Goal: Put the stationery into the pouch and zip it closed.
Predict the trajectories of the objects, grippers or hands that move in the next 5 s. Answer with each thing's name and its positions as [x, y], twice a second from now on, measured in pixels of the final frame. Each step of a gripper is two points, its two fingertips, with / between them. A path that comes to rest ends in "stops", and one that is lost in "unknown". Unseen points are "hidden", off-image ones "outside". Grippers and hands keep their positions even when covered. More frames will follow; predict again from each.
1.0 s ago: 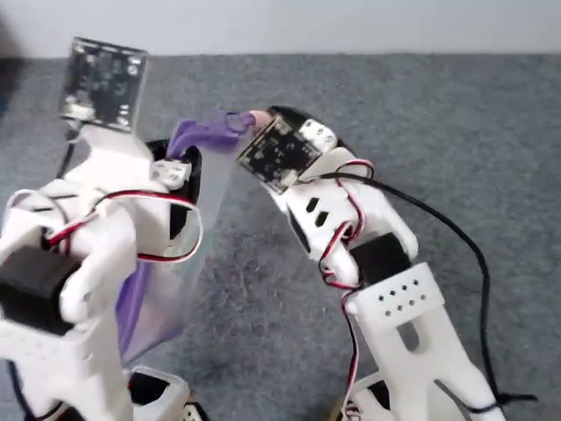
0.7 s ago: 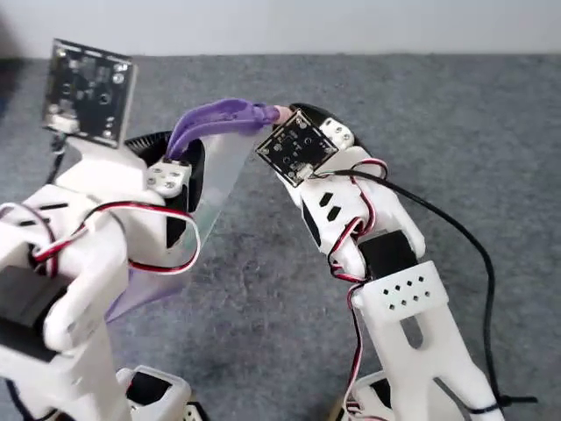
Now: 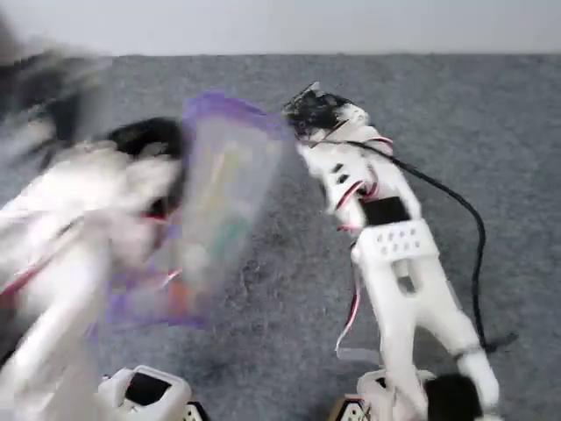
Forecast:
clear pouch with purple trim: [202, 219] [260, 218] [262, 219] [272, 229] stops
left gripper: [160, 122]/[174, 125] [125, 124]/[134, 125] [94, 122]/[103, 123] [101, 128]/[119, 127] [112, 160]/[141, 156] [133, 198]/[157, 195] [143, 204]/[152, 204] [156, 231]/[165, 231] [170, 258]/[178, 259] [155, 268]/[163, 268] [156, 288]/[164, 289]
right gripper: [309, 108]/[319, 100] [348, 153]/[356, 147] [353, 154]/[361, 149] [379, 180]/[394, 172] [395, 207]/[419, 198] [395, 231]/[413, 226] [385, 256]/[394, 252] [372, 279]/[380, 276] [359, 302]/[367, 299] [358, 310]/[366, 308] [358, 310]/[366, 308]

